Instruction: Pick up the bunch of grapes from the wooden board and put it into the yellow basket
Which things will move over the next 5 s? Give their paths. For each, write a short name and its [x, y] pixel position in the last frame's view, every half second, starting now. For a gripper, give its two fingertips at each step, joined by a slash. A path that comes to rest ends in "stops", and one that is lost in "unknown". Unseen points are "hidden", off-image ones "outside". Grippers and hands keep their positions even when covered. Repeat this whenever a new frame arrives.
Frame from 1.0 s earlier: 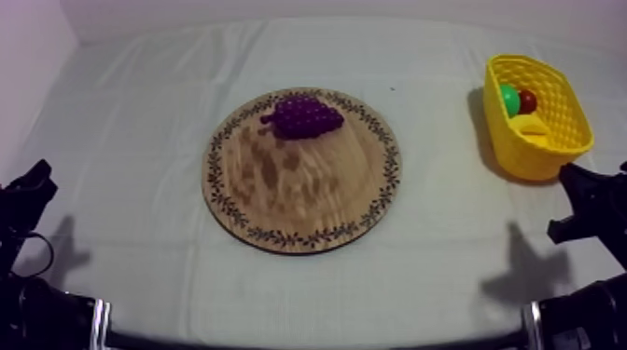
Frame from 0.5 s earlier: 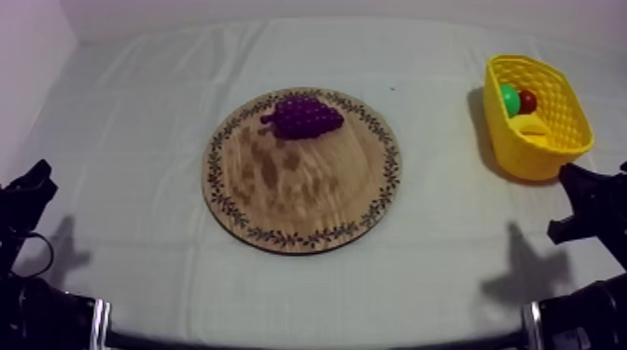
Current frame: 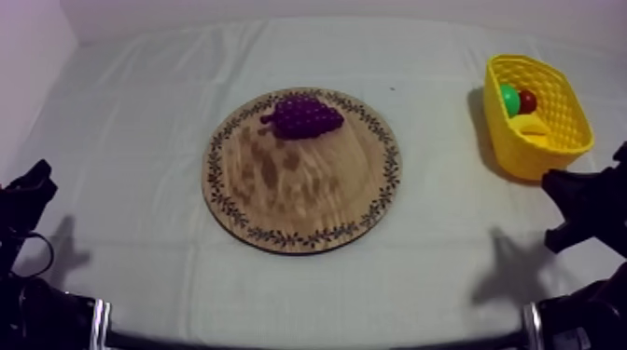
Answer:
purple grape bunch: [304, 117] [304, 117] [304, 117] [304, 117] [304, 117] [304, 117] [304, 117] [303, 117] [299, 116] [321, 97] [362, 65]
robot's right gripper: [550, 180]/[553, 178] [529, 137]/[529, 136] [451, 63]/[451, 62] [362, 37]/[363, 37] [337, 61]/[345, 29] [330, 102]/[341, 43] [307, 136]/[315, 81] [300, 135]/[309, 85] [305, 129]/[310, 95] [305, 97]/[313, 60] [318, 41]/[330, 1]

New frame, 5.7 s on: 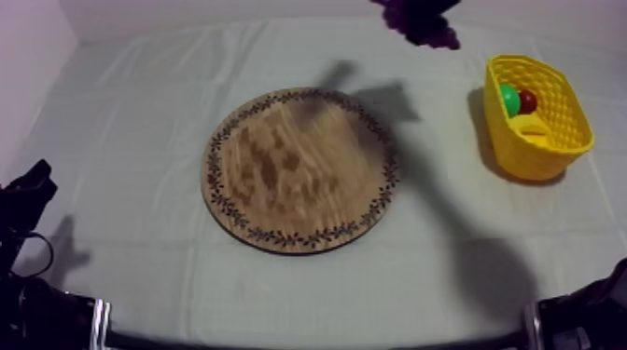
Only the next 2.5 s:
purple grape bunch: [418, 21] [518, 44] [550, 83] [543, 105] [546, 116] [549, 128]
robot's right gripper: [409, 38]/[434, 10] [514, 53]/[544, 39] [541, 81]/[572, 73] [522, 111]/[562, 105] [527, 90]/[566, 84] [553, 70]/[571, 67]

